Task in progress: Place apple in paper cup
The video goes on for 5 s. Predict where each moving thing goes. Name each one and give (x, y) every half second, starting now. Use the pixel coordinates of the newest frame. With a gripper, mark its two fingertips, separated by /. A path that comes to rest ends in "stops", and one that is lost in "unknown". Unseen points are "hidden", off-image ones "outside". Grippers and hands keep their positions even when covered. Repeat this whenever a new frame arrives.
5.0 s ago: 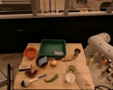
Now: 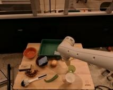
robot's right gripper: (68, 66)/(61, 55) (66, 65)/(59, 55) (65, 65)/(58, 55) (64, 65)/(57, 55) (63, 65)/(56, 55) (62, 65)/(54, 55) (61, 65)/(53, 56) (61, 65)/(53, 56) (61, 65)/(53, 57) (61, 66)/(53, 57) (61, 66)/(53, 58)

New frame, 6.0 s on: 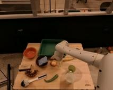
red-yellow apple: (54, 63) (55, 63) (55, 63) (56, 64) (57, 64) (57, 64) (58, 64) (59, 64) (59, 64) (60, 64) (61, 64)
robot's right gripper: (60, 67)/(51, 60) (60, 67)/(51, 60) (58, 66)/(53, 62) (56, 64)/(55, 64) (56, 63)/(55, 63) (56, 63)/(56, 62) (60, 65)/(55, 61) (63, 66)/(54, 59) (64, 66)/(55, 59) (65, 67)/(56, 59) (66, 68)/(57, 60)

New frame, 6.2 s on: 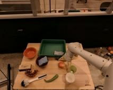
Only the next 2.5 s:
robot's right gripper: (68, 69)/(59, 61) (69, 69)/(60, 62) (68, 69)/(58, 62) (67, 69)/(58, 63) (63, 67)/(60, 65) (62, 66)/(61, 65)

